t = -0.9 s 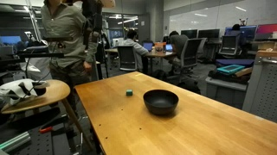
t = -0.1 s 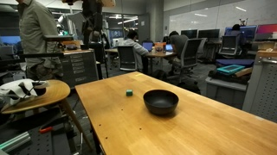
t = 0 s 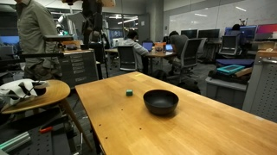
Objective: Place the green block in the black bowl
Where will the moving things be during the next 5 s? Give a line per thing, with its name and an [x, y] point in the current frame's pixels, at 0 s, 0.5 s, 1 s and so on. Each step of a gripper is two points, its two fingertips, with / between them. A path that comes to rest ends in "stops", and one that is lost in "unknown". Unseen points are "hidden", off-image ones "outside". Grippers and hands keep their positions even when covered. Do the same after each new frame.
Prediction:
green block: [129, 93] [129, 93] [129, 93] [129, 93] [129, 93] [129, 93] [129, 93] [129, 93] [129, 93] [130, 92] [133, 89]
gripper: [95, 42]/[87, 44] [94, 45]/[90, 48] [106, 57]/[103, 59] [121, 66]/[118, 66] [125, 73]/[124, 72] [127, 82]/[128, 79] [129, 87]/[129, 84] [129, 91]/[129, 87] [130, 94]/[130, 91] [129, 94]/[130, 92] [133, 91]/[133, 89]

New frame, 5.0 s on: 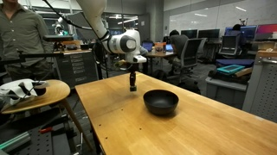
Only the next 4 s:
green block: [133, 89] [141, 81] [148, 77] [153, 86] [153, 96] [155, 98] [157, 102] [158, 105] [158, 105]
gripper: [133, 91]/[133, 89] [141, 81]/[141, 79] [148, 80]/[149, 78] [152, 90]/[154, 87] [152, 99]/[154, 96] [155, 103]/[156, 100] [156, 104]/[158, 100] [160, 99]/[162, 92] [157, 84]/[158, 80]

